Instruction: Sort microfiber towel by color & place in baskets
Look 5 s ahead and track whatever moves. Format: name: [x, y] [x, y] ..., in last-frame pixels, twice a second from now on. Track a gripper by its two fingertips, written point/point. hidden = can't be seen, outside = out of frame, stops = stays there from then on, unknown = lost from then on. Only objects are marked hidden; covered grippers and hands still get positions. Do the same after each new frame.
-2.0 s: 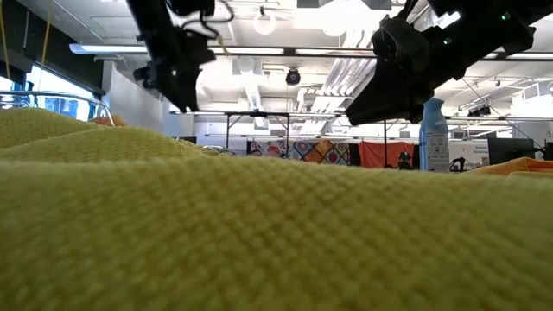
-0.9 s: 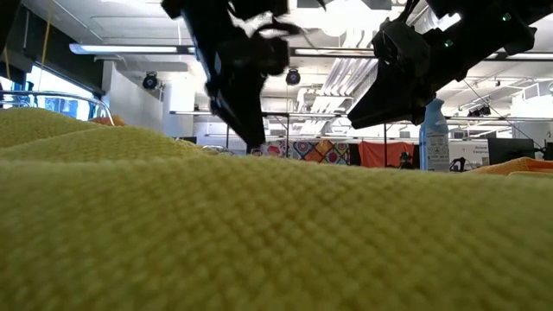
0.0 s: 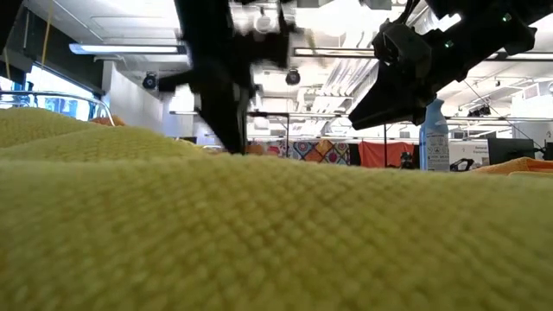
orange microfiber towel: [240, 157] [185, 97] [132, 62] [109, 69] [93, 84] [79, 97] hidden hidden hidden hidden [138, 129]
robot's left gripper: [242, 152]/[242, 152] [171, 25]/[171, 25] outside outside outside [82, 85]/[81, 85] [115, 154]/[115, 154] [122, 175]/[122, 175] [127, 174]/[123, 174] [137, 124]/[132, 121] [126, 116]/[119, 116]

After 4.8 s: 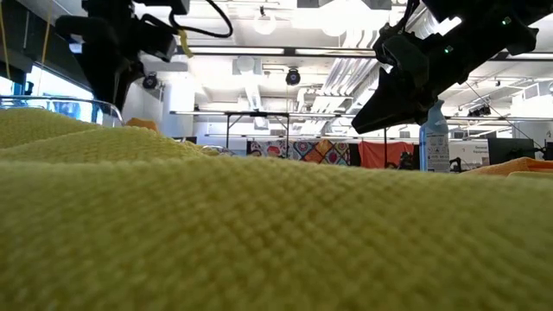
orange microfiber towel: [138, 129] hidden [138, 129] [138, 129] [138, 129] [120, 125] [99, 121] [107, 124] stops
metal wire basket: [59, 122] [59, 122] [59, 122] [59, 122] [59, 122] [53, 122] [44, 123] stops
robot's left gripper: [116, 111]/[110, 109] [117, 165]/[107, 167] [125, 151]/[117, 153] [157, 92]/[153, 88] [110, 136]/[103, 136] [97, 142]/[89, 140] [49, 135]/[41, 133] [85, 152]/[76, 151] [88, 142]/[79, 141] [79, 109]/[71, 107] [110, 67]/[106, 60]
robot's right gripper: [353, 127]/[357, 131] [353, 127]/[357, 131] [353, 127]/[357, 131] [354, 127]/[357, 131] [354, 127]/[357, 131] [354, 127]/[357, 131] [356, 130]/[360, 134] [356, 130]/[360, 134] [355, 129]/[359, 133] [356, 130]/[359, 134] [360, 136]/[364, 139]

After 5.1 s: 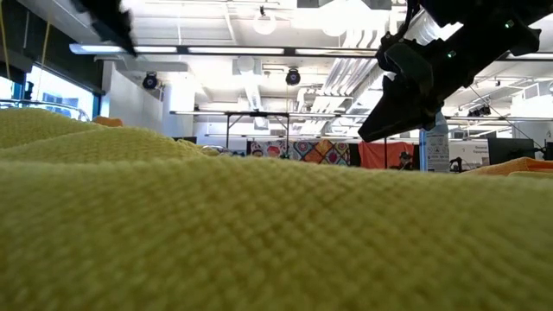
yellow microfiber towel: [534, 177] [534, 177] [534, 177] [534, 177] [534, 177] [534, 177] [534, 177] [484, 129] [380, 106] [340, 97] [319, 89]
robot's left gripper: [136, 50]/[133, 42] [220, 50]/[213, 42] [235, 92]/[230, 88] [232, 95]/[227, 90] [226, 102]/[220, 98] [226, 102]/[220, 98] [227, 102]/[222, 98] [232, 97]/[228, 92] [270, 33]/[269, 29] [280, 44]/[283, 53] [299, 56]/[300, 70]
robot's right gripper: [361, 135]/[364, 139] [362, 135]/[365, 139] [423, 95]/[428, 97] [491, 99]/[497, 102] [542, 115]/[550, 118] outside outside [530, 97]/[531, 98] [381, 72]/[381, 73] [326, 62]/[326, 62] [319, 57]/[320, 57]

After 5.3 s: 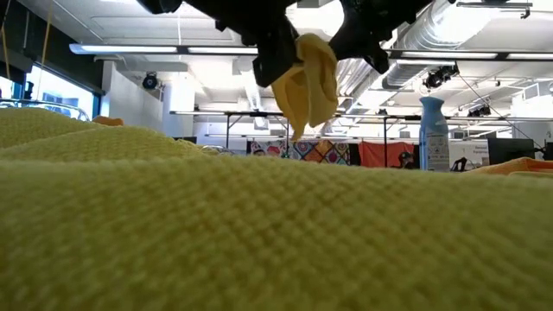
yellow microfiber towel: [307, 84] [308, 89] [267, 89] [233, 105] [198, 121] [164, 136] [192, 149] [194, 149] stops
robot's left gripper: [303, 36]/[306, 48] [303, 43]/[303, 44] [263, 40]/[263, 40] [183, 33]/[183, 33] [150, 85]/[150, 85] [135, 135]/[135, 135] [137, 163]/[137, 163] [129, 181]/[129, 181] [140, 162]/[139, 163] [138, 131]/[137, 134] [152, 103]/[158, 99]
robot's right gripper: [322, 60]/[322, 60] [326, 67]/[328, 69] [347, 99]/[357, 110] [369, 146]/[380, 158] [360, 134]/[370, 146] stops

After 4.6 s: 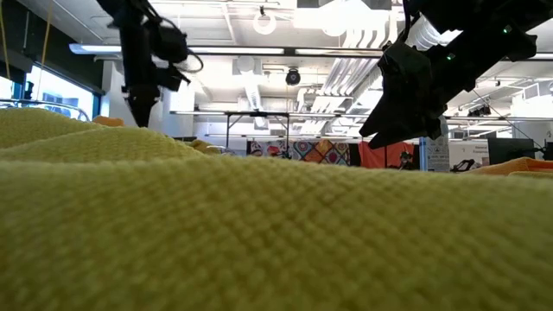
orange microfiber towel: [514, 170] [514, 170] [514, 170] [514, 170] [514, 170] [514, 170] [470, 143] [426, 116] [382, 100] [338, 91] [294, 82]
robot's left gripper: [139, 124]/[141, 127] [153, 96]/[158, 92] [173, 70]/[178, 66] [223, 89]/[226, 88] [213, 119]/[211, 122] [205, 111]/[204, 112] [199, 117]/[199, 117] [228, 87]/[229, 85] [262, 14]/[264, 9] [268, 22]/[269, 18] [273, 48]/[274, 47]
robot's right gripper: [362, 136]/[370, 146] [359, 137]/[368, 147] [359, 137]/[368, 147] [360, 137]/[369, 147] [426, 111]/[435, 120] [494, 141]/[502, 145] [521, 203]/[525, 202] [468, 110]/[469, 110] [339, 35]/[339, 35] [276, 36]/[276, 36] [269, 24]/[269, 24]

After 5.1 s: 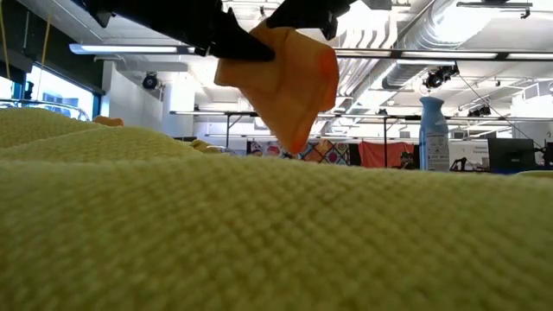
orange microfiber towel: [285, 80] [198, 86] [78, 92] hidden hidden hidden hidden hidden [91, 117] [97, 123] [102, 128]
metal wire basket: [41, 124] [41, 124] [41, 124] [41, 124] [39, 118] [38, 116] stops
robot's left gripper: [273, 48]/[273, 48] [204, 57]/[204, 57] [91, 81]/[91, 81] [80, 180]/[80, 180] [79, 177]/[79, 177] [80, 178]/[81, 178] [95, 145]/[101, 143] [95, 129]/[106, 121] [112, 94]/[124, 84] [70, 154]/[85, 152] [69, 170]/[85, 171]
robot's right gripper: [270, 27]/[270, 28] [301, 76]/[306, 79] [317, 132]/[324, 135] stops

